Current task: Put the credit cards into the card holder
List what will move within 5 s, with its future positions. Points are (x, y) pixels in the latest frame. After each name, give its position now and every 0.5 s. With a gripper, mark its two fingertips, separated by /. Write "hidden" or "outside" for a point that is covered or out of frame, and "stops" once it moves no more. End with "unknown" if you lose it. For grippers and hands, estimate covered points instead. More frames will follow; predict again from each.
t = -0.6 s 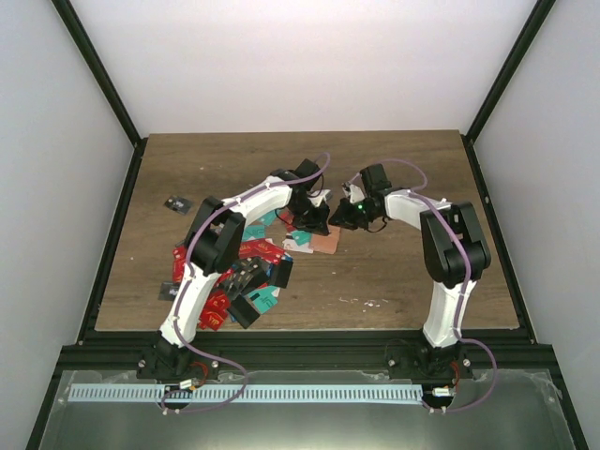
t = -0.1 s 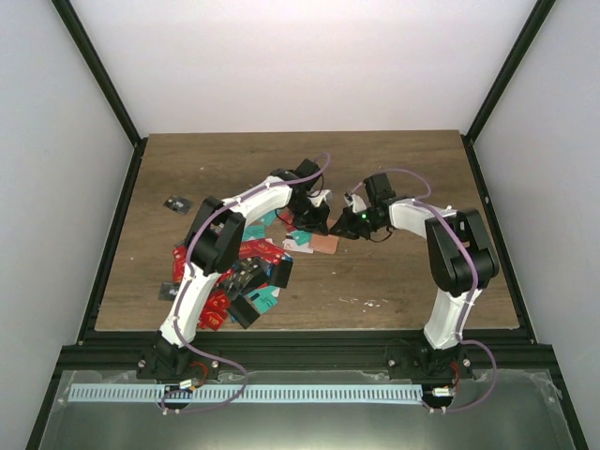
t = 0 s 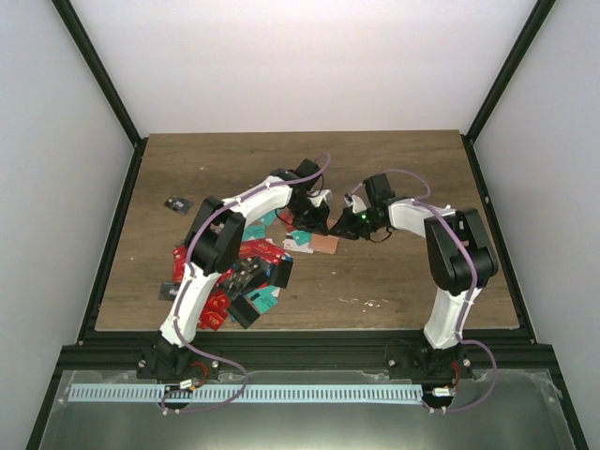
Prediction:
robot's left gripper: (325, 234)/(326, 234) (325, 234)/(326, 234) (325, 233)/(326, 233) (325, 233)/(325, 233) (321, 228)/(329, 228) (268, 191)/(297, 192) (191, 205)/(226, 204) (171, 225)/(206, 224) (172, 212)/(206, 211) (169, 207)/(203, 205) (170, 207)/(203, 205)
robot's right gripper: (331, 232)/(331, 233) (330, 233)/(330, 233) (331, 231)/(331, 231) (331, 230)/(331, 231) (330, 215)/(331, 216) (335, 179)/(361, 186) (382, 188)/(417, 195) (390, 238)/(426, 239) (381, 209)/(416, 203) (388, 209)/(421, 204) (388, 208)/(421, 203)

